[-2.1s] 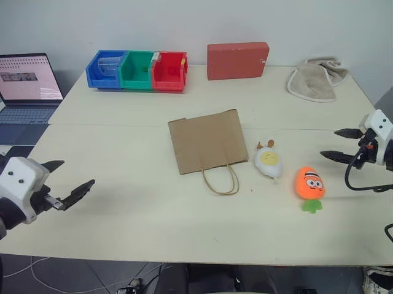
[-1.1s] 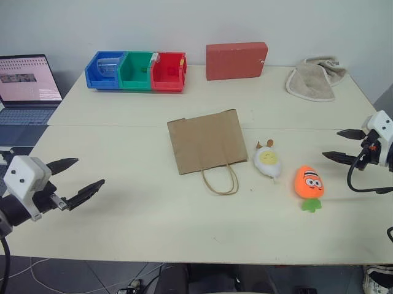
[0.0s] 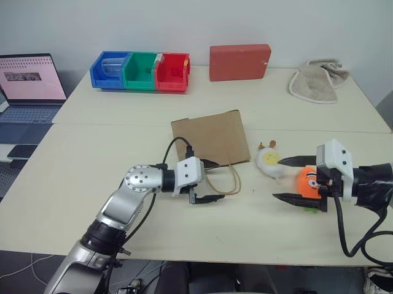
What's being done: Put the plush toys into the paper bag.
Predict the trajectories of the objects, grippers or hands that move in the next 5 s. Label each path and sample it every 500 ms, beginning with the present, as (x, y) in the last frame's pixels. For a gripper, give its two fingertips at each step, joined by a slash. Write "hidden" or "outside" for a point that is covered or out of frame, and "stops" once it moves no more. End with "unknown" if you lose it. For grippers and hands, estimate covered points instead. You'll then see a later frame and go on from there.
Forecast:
fried egg plush toy: (269, 161) (269, 161) (269, 161) (269, 161) (269, 161) (269, 161) (269, 161) (269, 161) (269, 161) (268, 160) (258, 157)
left gripper: (220, 165)/(225, 196) (226, 177)/(227, 198) (228, 184)/(229, 190) (229, 164)/(230, 167) (229, 142)/(230, 144) (228, 113)/(228, 116) (223, 95)/(224, 98) (226, 109)/(227, 112) (230, 126)/(230, 128) stops
right gripper: (278, 162)/(272, 195) (276, 171)/(271, 204) (277, 171)/(270, 202) (256, 166)/(248, 190) (229, 155)/(220, 167) (221, 151)/(210, 158) (221, 152)/(211, 159) (227, 147)/(218, 156) (250, 148)/(243, 163) (273, 162)/(268, 176) (262, 161)/(260, 166)

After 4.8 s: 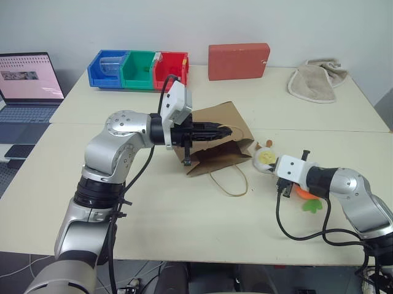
fried egg plush toy: (266, 159) (246, 154) (226, 149) (217, 146) (219, 146) (217, 146) (216, 146) (216, 146) (216, 146) hidden hidden
orange carrot plush toy: (311, 187) (311, 187) (311, 187) (311, 187) (311, 187) (311, 187) (289, 182) (252, 173) (217, 164) (203, 151) (201, 150)
left gripper: (231, 130)/(232, 132) (230, 126)/(231, 129) (229, 123)/(230, 125) (230, 121)/(230, 124) (232, 119)/(233, 122) (234, 122)/(235, 124) (233, 119)/(234, 122) (231, 114)/(232, 117) (228, 110)/(229, 113) (231, 114)/(232, 116) (231, 115)/(232, 117)
right gripper: (270, 164)/(268, 169) (250, 157)/(248, 162) (230, 150)/(228, 155) (220, 147)/(218, 151) (247, 146)/(243, 175) (299, 170)/(297, 202) (291, 175)/(292, 197) (257, 169)/(258, 183) (223, 162)/(222, 170) (204, 142)/(202, 149) (210, 138)/(204, 158)

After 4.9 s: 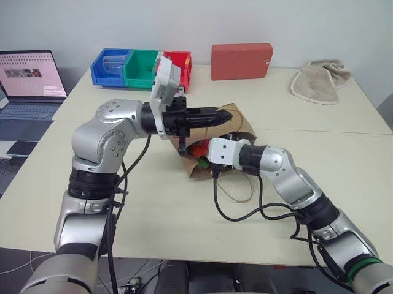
brown paper bag: (213, 140) (214, 140) (214, 142) (214, 142) (215, 138) (222, 133) (229, 127) (232, 124) (234, 123) stops
left gripper: (232, 115)/(232, 117) (230, 116)/(231, 118) (232, 121)/(232, 124) (230, 118)/(230, 121) (223, 105)/(223, 107) (216, 92)/(221, 102) (210, 79)/(219, 98) (194, 81)/(206, 102) (185, 100)/(197, 115) (193, 110)/(202, 125) (202, 116)/(213, 132)
right gripper: (208, 138)/(202, 155) (222, 136)/(212, 171) (260, 163)/(252, 192) (250, 168)/(239, 183) (251, 170)/(249, 173) (275, 131)/(266, 137) (298, 92)/(282, 101) (303, 84)/(287, 105) (279, 111)/(270, 144) (269, 124)/(262, 158) (269, 127)/(262, 160)

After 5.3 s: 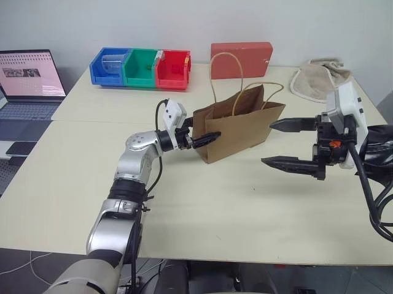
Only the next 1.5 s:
brown paper bag: (237, 124) (239, 127) (245, 134) (260, 151)
left gripper: (207, 119)/(221, 134) (214, 125)/(216, 128) (216, 129)/(218, 131) (231, 140)/(233, 143)
right gripper: (269, 126)/(261, 160) (272, 125)/(262, 159) (288, 130)/(275, 164) (314, 145)/(300, 180)

